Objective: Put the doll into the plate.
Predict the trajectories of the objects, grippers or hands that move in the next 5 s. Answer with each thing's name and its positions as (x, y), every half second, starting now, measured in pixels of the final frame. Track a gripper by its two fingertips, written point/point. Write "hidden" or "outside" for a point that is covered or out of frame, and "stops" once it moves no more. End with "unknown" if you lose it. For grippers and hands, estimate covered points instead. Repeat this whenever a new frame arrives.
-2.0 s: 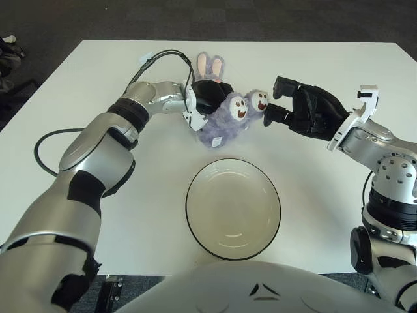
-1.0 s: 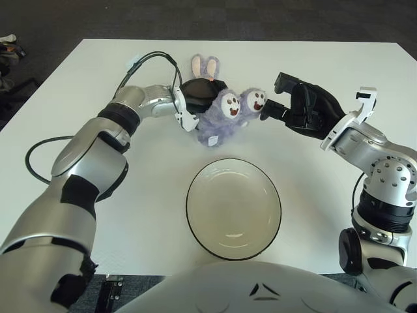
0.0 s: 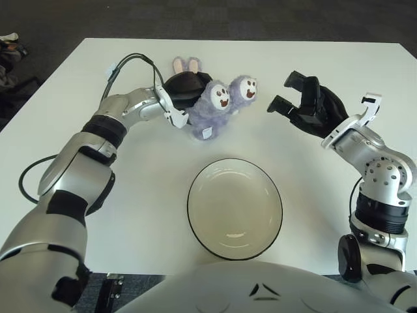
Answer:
purple plush rabbit doll: (210, 102) (208, 98) (206, 95) (208, 99) (216, 107) (218, 113) (220, 119) (225, 130) (228, 141) (231, 153) (234, 152)
left gripper: (196, 121)/(214, 96) (194, 119)/(211, 91) (191, 119)/(209, 88) (192, 127)/(208, 92) (195, 134)/(215, 95) (195, 140)/(219, 100) (197, 146)/(223, 106) (200, 161)/(228, 118) (203, 171)/(231, 129) (206, 178)/(234, 138) (209, 177)/(238, 135)
right gripper: (311, 78)/(268, 110) (311, 77)/(267, 101) (311, 78)/(266, 95) (309, 82)/(267, 96) (306, 84)/(265, 98) (302, 84)/(264, 98) (293, 84)/(263, 103) (286, 85)/(260, 104) (284, 85)/(258, 103) stops

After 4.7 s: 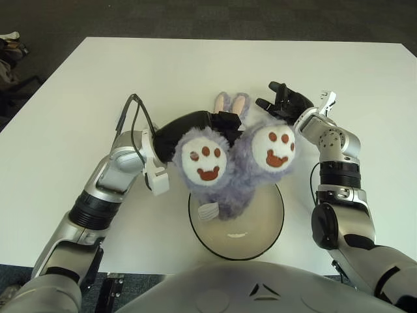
purple plush rabbit doll: (232, 158) (235, 148) (237, 138) (237, 118) (233, 110) (231, 110) (229, 122) (230, 128) (231, 130) stops
left gripper: (208, 181)/(237, 140) (210, 174)/(239, 132) (212, 167)/(241, 124) (211, 145)/(242, 102) (207, 139)/(237, 98) (205, 138)/(236, 96) (200, 146)/(236, 106) (200, 150)/(238, 112) (200, 152)/(238, 116) (201, 156)/(239, 119) (199, 155)/(236, 119)
right gripper: (282, 85)/(257, 100) (283, 83)/(258, 99) (285, 81)/(259, 98) (285, 78)/(259, 95) (285, 66)/(259, 83) (283, 63)/(259, 82) (282, 62)/(259, 84) stops

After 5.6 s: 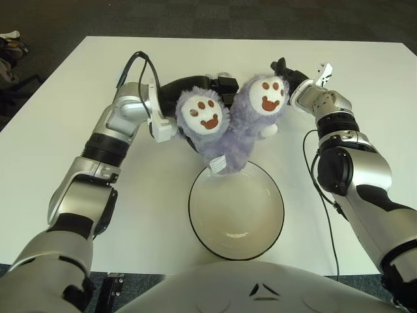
purple plush rabbit doll: (230, 124) (246, 132) (246, 132) (245, 134) (244, 132) (242, 131) (239, 130) (238, 129) (237, 129) (239, 131) (241, 134)
left gripper: (200, 153)/(237, 108) (198, 143)/(252, 106) (198, 146)/(254, 108) (198, 151)/(252, 119) (199, 144)/(245, 113) (199, 138)/(239, 107) (197, 136)/(237, 102) (197, 140)/(245, 109) (197, 143)/(253, 115) (201, 149)/(252, 117) (205, 156)/(248, 120)
right gripper: (282, 59)/(259, 82) (280, 57)/(258, 80) (280, 57)/(258, 81) (280, 57)/(260, 80) (279, 56)/(259, 79) (278, 56)/(259, 78) (280, 54)/(259, 76) (281, 53)/(259, 75) (283, 52)/(259, 74) (285, 52)/(261, 74) (286, 52)/(264, 75)

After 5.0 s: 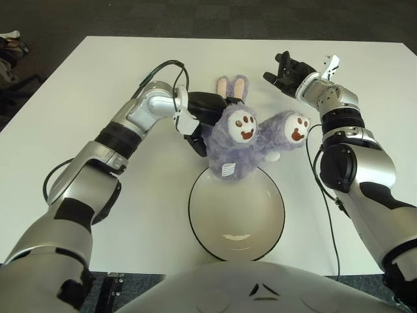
purple plush rabbit doll: (241, 134) (242, 139) (242, 140) (240, 135) (234, 121) (229, 112) (227, 110) (225, 109) (223, 111) (220, 119) (218, 126)
left gripper: (205, 156)/(248, 120) (208, 164)/(250, 126) (212, 168)/(250, 127) (213, 164)/(247, 121) (212, 149)/(240, 106) (207, 139)/(235, 98) (203, 139)/(232, 98) (199, 139)/(229, 98) (196, 141)/(226, 100) (191, 144)/(224, 105) (186, 147)/(221, 110)
right gripper: (286, 52)/(264, 75) (291, 54)/(267, 78) (293, 54)/(267, 78) (295, 53)/(269, 78) (295, 53)/(269, 78) (295, 52)/(270, 77) (295, 52)/(271, 77) (295, 51)/(271, 77) (294, 51)/(271, 77) (293, 54)/(270, 79) (293, 57)/(269, 82)

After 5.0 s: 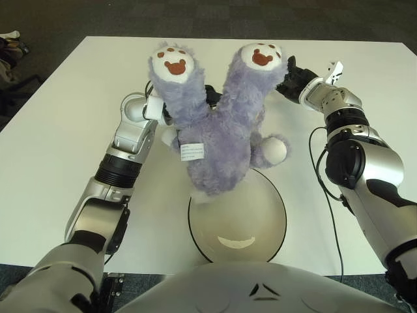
purple plush rabbit doll: (218, 126) (216, 138) (218, 148) (222, 154) (225, 151) (227, 151) (225, 159) (222, 166) stops
left gripper: (186, 147)/(221, 110) (181, 156)/(224, 120) (179, 162)/(231, 130) (181, 167)/(237, 134) (183, 169)/(240, 131) (183, 169)/(245, 133) (180, 165)/(247, 142) (177, 161)/(250, 152) (175, 158)/(252, 150) (177, 165)/(259, 152) (177, 164)/(255, 142)

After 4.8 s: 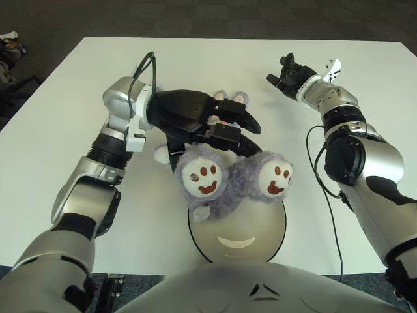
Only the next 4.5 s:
left gripper: (178, 171)/(261, 154) (176, 153)/(245, 123) (188, 140)/(240, 103) (190, 135)/(233, 100) (191, 135)/(233, 103) (190, 139)/(234, 110) (189, 142)/(237, 117) (188, 142)/(237, 121) (189, 144)/(237, 127) (188, 147)/(239, 132)

